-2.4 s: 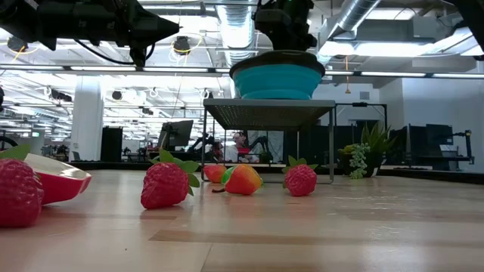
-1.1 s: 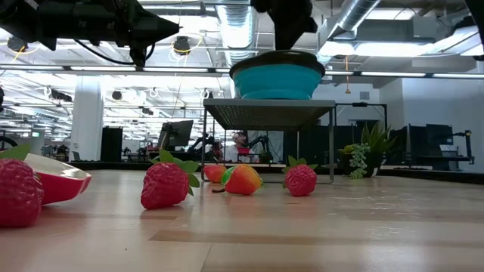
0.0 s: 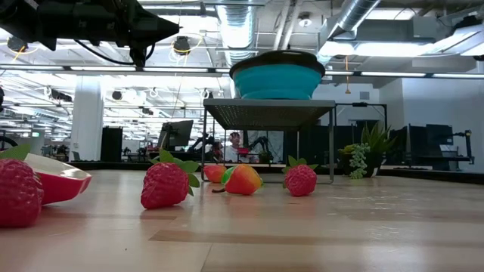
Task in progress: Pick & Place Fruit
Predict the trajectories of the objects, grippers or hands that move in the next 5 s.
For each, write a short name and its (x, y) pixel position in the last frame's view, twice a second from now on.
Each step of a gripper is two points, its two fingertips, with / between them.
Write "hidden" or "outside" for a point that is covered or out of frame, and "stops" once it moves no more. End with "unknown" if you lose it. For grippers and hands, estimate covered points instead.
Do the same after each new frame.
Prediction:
robot's right gripper: outside outside outside (317, 26)/(317, 27) (296, 58)/(296, 59) (300, 81)/(329, 96) (292, 100)/(338, 124) (278, 107)/(319, 130) (244, 77)/(280, 111) (237, 80)/(275, 113) (254, 78)/(294, 104)

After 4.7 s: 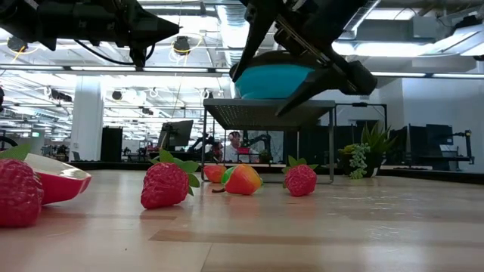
red toy raspberry: (300, 178) (300, 178) (300, 178) (289, 178) (275, 178) (265, 178) (258, 178) stops
orange-red toy pear: (243, 180) (243, 180) (243, 180) (240, 180) (237, 180) (231, 180) (224, 179) stops
robot's right gripper: (237, 81)/(276, 113) (260, 73)/(301, 98) (284, 126)/(333, 143) (290, 163)/(343, 176) (259, 162)/(310, 178) (204, 136)/(248, 161) (198, 135)/(236, 158) (191, 133)/(228, 157) (203, 141)/(237, 163) (233, 141)/(259, 158) (249, 141)/(269, 155)

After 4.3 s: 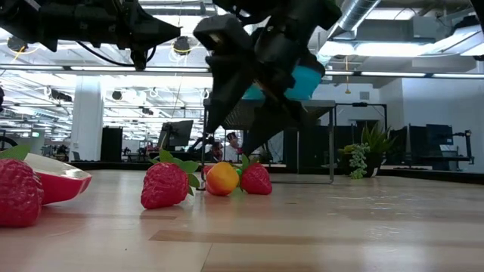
orange-red toy pear: (222, 179) (222, 179) (222, 179) (222, 179) (222, 179) (222, 179) (215, 178) (184, 176) (159, 173) (153, 173) (153, 173)
robot's right gripper: (211, 130)/(242, 152) (250, 140)/(270, 157) (244, 146)/(265, 158) (244, 153)/(265, 164) (243, 153)/(263, 163) (239, 150)/(258, 161) (240, 152)/(257, 161) (238, 186)/(256, 188) (239, 187)/(257, 189) (241, 188)/(258, 190) (248, 190)/(262, 191)

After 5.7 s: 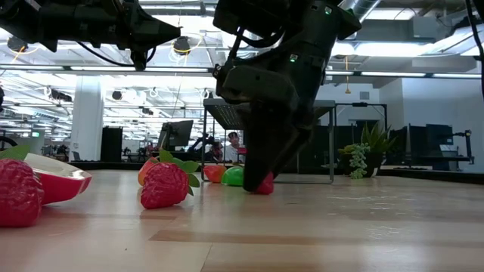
red toy raspberry: (259, 178) (245, 114) (247, 43) (268, 33) hidden hidden hidden hidden hidden hidden hidden
robot's right gripper: (252, 189)/(260, 189) (225, 101)/(234, 111) (230, 21)/(236, 31) (263, 40)/(268, 46) (274, 66)/(278, 69) (276, 57)/(277, 58) (257, 26)/(257, 26) (253, 7)/(253, 7) outside outside outside

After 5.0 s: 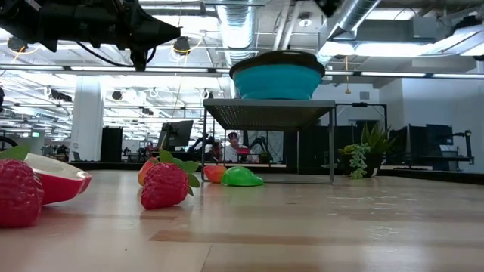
robot's right gripper: outside (342, 27)/(342, 28) (334, 50)/(334, 50) (281, 84)/(281, 84) (234, 143)/(234, 143) (227, 141)/(227, 141) (243, 158)/(243, 158) (234, 146)/(234, 146) (221, 170)/(221, 170) (245, 168)/(245, 168) (233, 143)/(233, 143)

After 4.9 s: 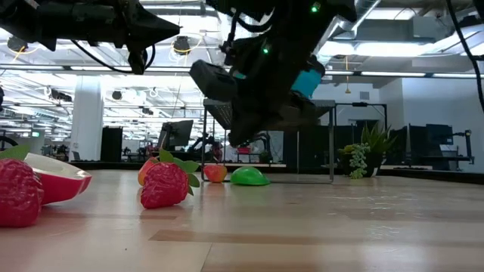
robot's left gripper: (180, 30)/(180, 30) (180, 30)/(180, 30) (180, 30)/(180, 30) (178, 48)/(178, 48) (188, 87)/(188, 87) (226, 108)/(226, 108) (247, 142)/(247, 142) (255, 126)/(255, 126) (255, 87)/(255, 87) (286, 12)/(286, 12) outside
robot's right gripper: (232, 141)/(232, 141) (238, 155)/(238, 155) (253, 168)/(253, 168) (275, 132)/(275, 132) (315, 45)/(315, 45) (360, 20)/(360, 20) (385, 17)/(385, 17) (394, 21)/(394, 21) (400, 21)/(400, 21) (402, 21)/(402, 21) (417, 15)/(417, 15)

